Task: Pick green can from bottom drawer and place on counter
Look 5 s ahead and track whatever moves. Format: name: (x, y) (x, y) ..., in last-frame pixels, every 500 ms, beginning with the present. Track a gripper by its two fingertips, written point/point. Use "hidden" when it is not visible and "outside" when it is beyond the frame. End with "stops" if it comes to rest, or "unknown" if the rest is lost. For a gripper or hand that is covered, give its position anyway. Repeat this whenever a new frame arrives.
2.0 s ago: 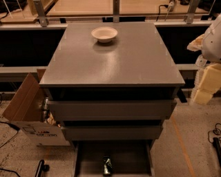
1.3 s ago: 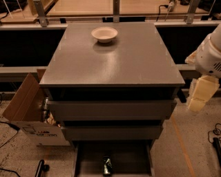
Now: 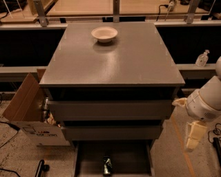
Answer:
robot gripper with yellow fingers: (172, 103)/(188, 151) (156, 119)/(184, 163) (149, 126)/(184, 167) (143, 137)/(188, 175) (140, 137)/(186, 174) (135, 134)/(181, 167) (128, 131)/(172, 159) (124, 131)/(167, 155) (114, 133)/(154, 147) (114, 129)/(154, 142) (112, 131)/(150, 143)

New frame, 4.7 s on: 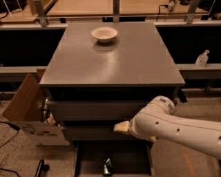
robot gripper with yellow fingers: (114, 129)/(154, 142) (111, 132)/(149, 143) (107, 136)/(143, 146) (103, 142)/(136, 150) (99, 148)/(130, 153) (100, 148)/(130, 153) (100, 147)/(128, 155) (100, 147)/(125, 157) (99, 152)/(122, 159) (97, 156)/(121, 162) (97, 160)/(121, 166)

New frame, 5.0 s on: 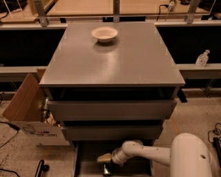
green can: (107, 166) (107, 166) (107, 166) (107, 166) (107, 166) (107, 165) (106, 160) (109, 154) (109, 153) stops
robot gripper with yellow fingers: (97, 160)/(121, 166) (98, 162)/(118, 167) (99, 164)/(116, 168) (101, 166)/(113, 169) (102, 166)/(112, 169) (102, 163)/(112, 167) (103, 158)/(112, 163) (105, 152)/(113, 155) (105, 153)/(111, 154) (104, 153)/(111, 152) (104, 153)/(110, 151)

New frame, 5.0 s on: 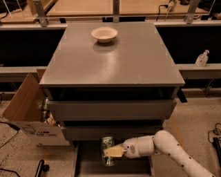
green can: (108, 151) (103, 144) (103, 126) (106, 102) (108, 79) (116, 74) (124, 69) (127, 66) (131, 62) (131, 58) (130, 61)
robot gripper with yellow fingers: (104, 153)/(110, 151) (99, 146)/(106, 143) (98, 127)/(107, 126) (99, 103)/(112, 104) (100, 79)/(117, 82) (108, 72)/(124, 79) (116, 65)/(131, 75) (119, 62)/(134, 73) (122, 58)/(137, 69) (122, 55)/(137, 66) (118, 50)/(144, 68)

